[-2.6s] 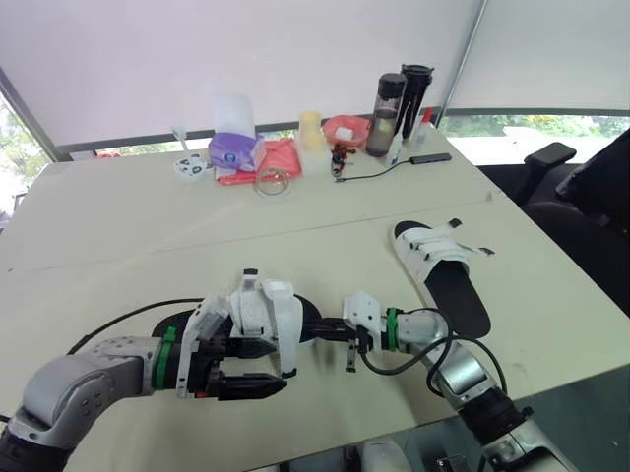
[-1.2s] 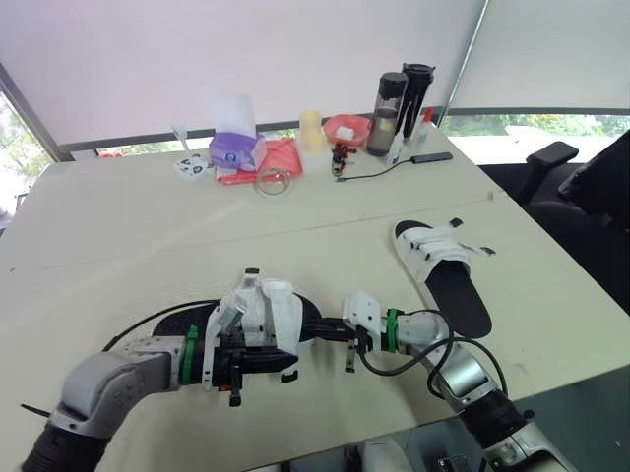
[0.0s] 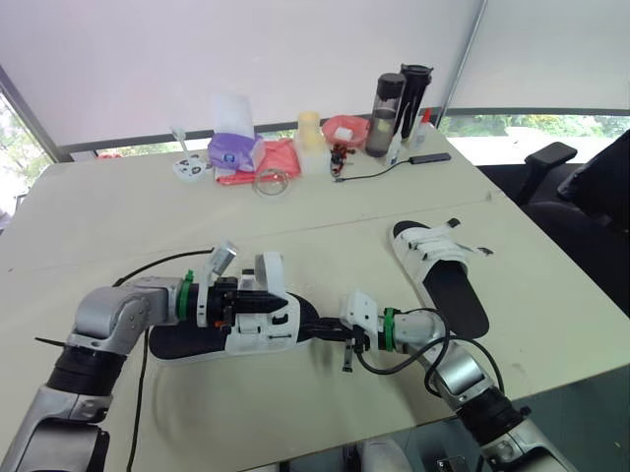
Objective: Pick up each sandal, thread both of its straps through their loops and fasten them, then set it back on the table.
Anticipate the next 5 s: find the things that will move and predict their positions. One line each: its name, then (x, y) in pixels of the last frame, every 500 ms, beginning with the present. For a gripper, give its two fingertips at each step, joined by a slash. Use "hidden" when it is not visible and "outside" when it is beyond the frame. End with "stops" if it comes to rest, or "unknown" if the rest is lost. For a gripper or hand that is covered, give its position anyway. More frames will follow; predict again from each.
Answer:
left gripper: (285, 300)/(289, 303) (286, 307)/(290, 310) (287, 316)/(292, 319) (285, 325)/(290, 328) (285, 331)/(289, 335) (282, 330)/(287, 346) (276, 317)/(284, 355) (271, 304)/(281, 328) (284, 307)/(289, 310) (284, 315)/(288, 319) (283, 324)/(287, 327)

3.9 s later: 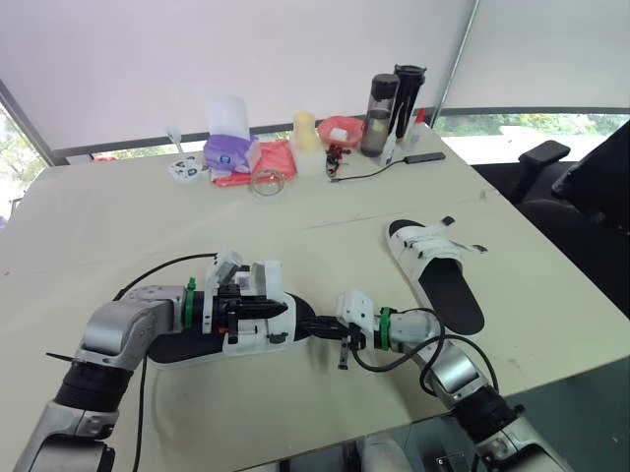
left gripper: (285, 305)/(289, 308) (284, 313)/(289, 317) (284, 322)/(288, 326) (282, 325)/(287, 333) (281, 326)/(287, 339) (280, 327)/(286, 346) (260, 337)/(267, 369) (254, 344)/(263, 384) (268, 347)/(279, 389) (275, 353)/(283, 373) (266, 387)/(270, 395)

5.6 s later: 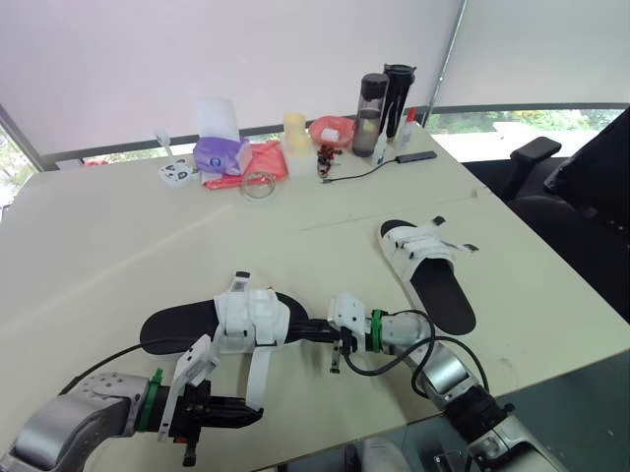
white sandal with black sole: (228, 322) (227, 319) (226, 319) (225, 319) (225, 319) (225, 319) (222, 321) (222, 320) (222, 319) (237, 298) (237, 298)
left gripper: (261, 410)/(263, 415) (275, 335)/(279, 339) (285, 281)/(288, 285) (265, 225)/(282, 245) (268, 265)/(276, 296) (240, 368)/(242, 410) (261, 370)/(270, 394) (274, 360)/(279, 365) (281, 320)/(285, 323) (281, 277)/(285, 280) (273, 258)/(293, 268)

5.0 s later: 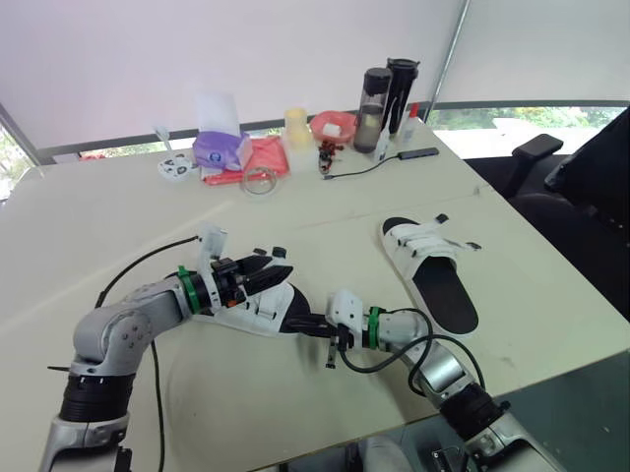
white sandal with black sole: (237, 298) (237, 298) (237, 298) (239, 296) (245, 286) (249, 283) (248, 284) (247, 284) (246, 285) (249, 284) (252, 282)
left gripper: (273, 258)/(293, 268) (273, 239)/(293, 264) (278, 248)/(294, 266) (289, 251)/(293, 254) (293, 243)/(297, 246) (296, 241)/(299, 245) (294, 242)/(300, 248) (291, 243)/(301, 252) (287, 243)/(301, 257) (272, 248)/(282, 265) (256, 253)/(263, 273)
right gripper: (285, 320)/(287, 326) (285, 320)/(287, 326) (285, 320)/(287, 326) (285, 319)/(287, 326) (285, 317)/(287, 324) (285, 316)/(287, 323) (285, 316)/(287, 323) (284, 317)/(286, 324) (283, 318)/(285, 324) (304, 320)/(306, 326) (325, 323)/(326, 328)

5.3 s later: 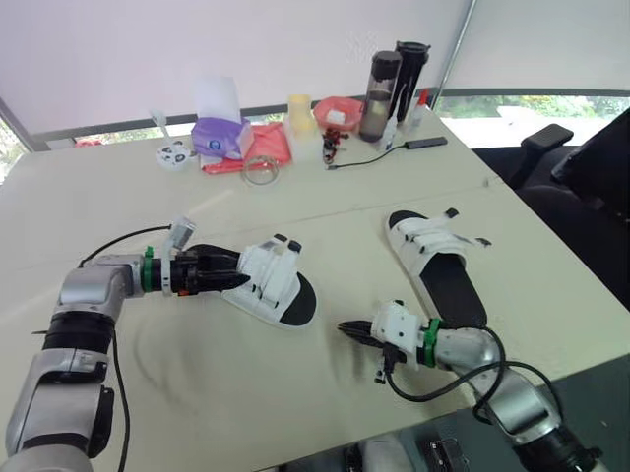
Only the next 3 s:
white sandal with black sole: (254, 281) (256, 279) (263, 282) (245, 256) (228, 229) (212, 231) (210, 235)
left gripper: (247, 257)/(251, 278) (262, 272)/(270, 284) (276, 280)/(282, 288) (263, 245)/(268, 247) (250, 210)/(254, 207) (222, 205)/(225, 201) (215, 201)/(219, 197)
right gripper: (338, 324)/(339, 328) (348, 322)/(348, 325) (348, 321)/(348, 324) (347, 316)/(346, 320) (345, 312)/(344, 316) (340, 302)/(340, 306) (340, 301)/(340, 305)

